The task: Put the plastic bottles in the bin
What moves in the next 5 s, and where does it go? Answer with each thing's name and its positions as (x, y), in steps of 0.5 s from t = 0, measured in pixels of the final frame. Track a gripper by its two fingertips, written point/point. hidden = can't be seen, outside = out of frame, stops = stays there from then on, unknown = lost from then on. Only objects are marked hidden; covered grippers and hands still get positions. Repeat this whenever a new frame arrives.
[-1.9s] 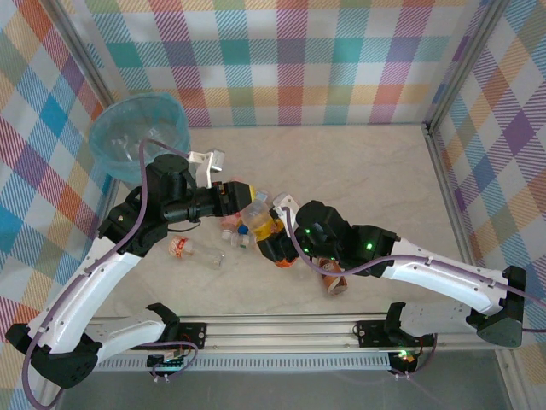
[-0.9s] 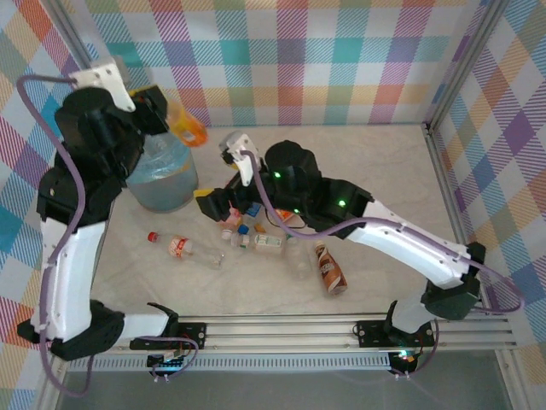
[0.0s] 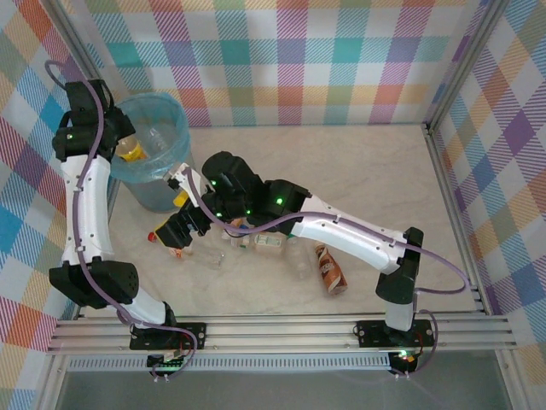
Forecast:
orange-label juice bottle: (126, 146) (134, 155) hidden hidden hidden hidden hidden hidden hidden hidden hidden
clear cola bottle with red cap: (189, 249) (189, 249) (189, 249) (189, 249) (189, 249) (189, 249) (189, 249) (186, 251) (186, 252) (199, 249) (223, 232)
robot's left gripper: (107, 125)/(115, 122) (117, 140)/(124, 137) (116, 148)/(135, 140) (106, 133)/(127, 123) (142, 144)/(166, 139) (146, 180)/(174, 175) (143, 185)/(171, 178) (138, 191)/(167, 183) (133, 192)/(162, 184) (126, 190)/(158, 182) (155, 177)/(183, 171)
robot's right gripper: (157, 230)/(176, 203) (160, 234)/(178, 208) (160, 234)/(178, 208) (175, 233)/(193, 207) (227, 233)/(243, 207) (194, 260)/(208, 236) (192, 266)/(201, 244) (198, 269)/(206, 250) (199, 269)/(206, 252) (209, 266)/(216, 252) (237, 254)/(246, 242)

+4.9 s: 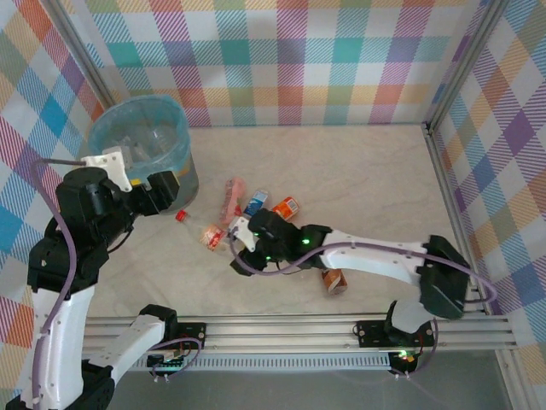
clear cola bottle with red cap: (218, 241) (238, 206) (236, 205) (223, 204) (206, 183) (168, 138) (146, 119) (146, 133) (151, 157) stops
robot's left gripper: (142, 181)/(172, 174) (193, 174)/(211, 168) (203, 174)/(215, 168) (203, 170)/(208, 168) (171, 143)/(178, 140) (111, 75)/(120, 69) (95, 76)/(102, 70) (118, 109)/(126, 105) (133, 135)/(140, 132) (133, 141)/(151, 134) (126, 129)/(144, 119)
robot's right gripper: (233, 261)/(242, 248) (252, 236)/(261, 224) (249, 238)/(258, 225) (239, 242)/(247, 228) (220, 220)/(240, 191) (182, 196)/(204, 165) (165, 212)/(185, 186) (169, 217)/(188, 191) (171, 220)/(191, 195) (173, 220)/(193, 195) (184, 218)/(204, 194)

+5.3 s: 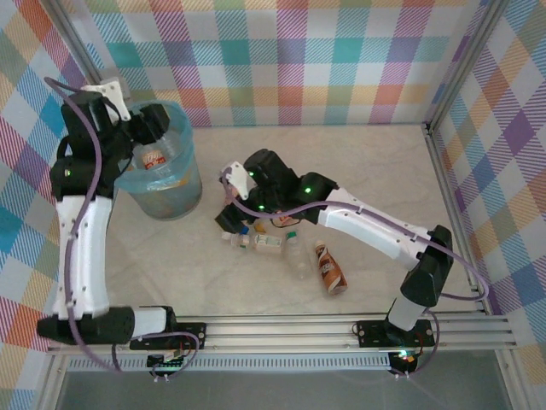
clear square bottle with white cap: (258, 243) (258, 243) (258, 243) (258, 242) (255, 222) (245, 207) (237, 196) (192, 137) (158, 127) (157, 149) (167, 160)
robot's left gripper: (140, 117)/(161, 111) (205, 183)/(225, 185) (197, 206)/(217, 208) (184, 212)/(206, 212) (174, 192)/(201, 189) (216, 197)/(233, 194) (225, 194)/(230, 192) (178, 135)/(186, 133) (127, 101)/(139, 97) (145, 135)/(156, 132) (163, 162)/(173, 160)
robot's right gripper: (219, 218)/(237, 195) (267, 249)/(279, 223) (267, 253)/(277, 229) (268, 250)/(273, 235) (262, 230)/(269, 215) (255, 223)/(263, 208) (254, 226)/(262, 209) (237, 197)/(256, 168) (211, 182)/(232, 158) (211, 194)/(230, 171) (210, 198)/(229, 177)

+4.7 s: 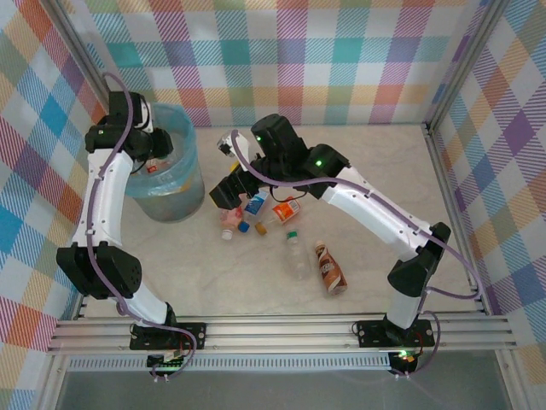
clear square bottle with white cap: (162, 155) (169, 162) (172, 163) (173, 161) hidden (173, 159) stops
clear bottle with green cap: (297, 255) (297, 255) (297, 255) (297, 255) (297, 255) (297, 255) (297, 255) (297, 255) (288, 245) (280, 236) (283, 236)
robot's left gripper: (154, 148)/(164, 146) (163, 161)/(173, 159) (150, 145)/(172, 139) (165, 142)/(195, 152) (244, 181)/(260, 206) (250, 202)/(273, 208) (240, 213)/(265, 214) (233, 212)/(259, 213) (260, 188)/(281, 190) (268, 194)/(287, 195) (272, 195)/(286, 195)
robot's right gripper: (211, 195)/(230, 173) (210, 199)/(229, 179) (211, 196)/(231, 177) (253, 206)/(279, 191) (306, 253)/(333, 247) (292, 256)/(317, 253) (284, 258)/(307, 254) (287, 260)/(303, 258) (281, 248)/(294, 241) (276, 245)/(286, 235) (279, 245)/(289, 235)

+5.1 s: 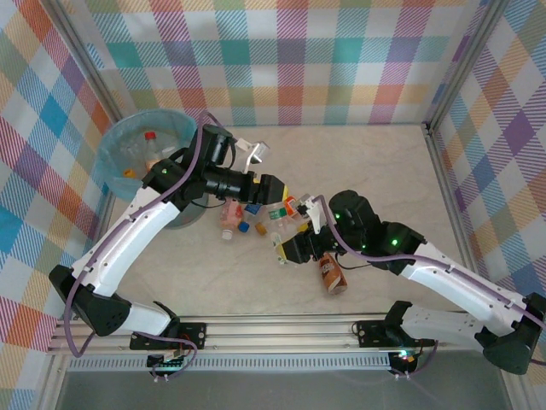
clear bottle with green cap: (284, 237) (284, 230) (284, 224) (230, 185) (162, 138) (154, 154) (158, 167) (160, 166) (160, 166) hidden (161, 166)
robot's left gripper: (272, 195)/(287, 196) (273, 201)/(287, 201) (275, 197)/(283, 197) (222, 141)/(232, 139) (124, 105)/(134, 98) (135, 142)/(146, 136) (142, 151)/(158, 143) (146, 156)/(162, 148) (145, 141)/(164, 135) (225, 157)/(243, 162) (268, 204)/(286, 209)
robot's right gripper: (280, 245)/(290, 236) (278, 238)/(288, 228) (275, 238)/(288, 224) (255, 208)/(276, 188) (221, 200)/(238, 180) (222, 210)/(239, 190) (225, 211)/(243, 193) (226, 212)/(244, 194) (251, 217)/(277, 202) (319, 261)/(349, 256) (320, 278)/(343, 277)

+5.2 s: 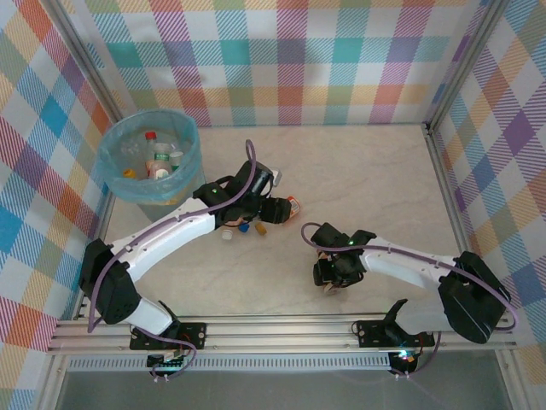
brown coffee bottle: (328, 269) (317, 240) (299, 221) (302, 222) (304, 223) (276, 199) (205, 158) (166, 154) (170, 157) (174, 155) (174, 152)
robot's left gripper: (268, 206)/(286, 210) (269, 184)/(288, 185) (286, 183)/(299, 182) (288, 186)/(301, 185) (293, 193)/(304, 192) (288, 184)/(295, 183) (155, 119)/(165, 115) (145, 141)/(155, 137) (159, 142)/(169, 140) (157, 136)/(173, 133) (136, 135)/(158, 126)
robot's right gripper: (321, 280)/(339, 278) (312, 257)/(327, 254) (293, 237)/(305, 230) (296, 240)/(308, 233) (298, 237)/(311, 230) (290, 227)/(312, 216) (248, 194)/(271, 178) (237, 214)/(259, 196) stops

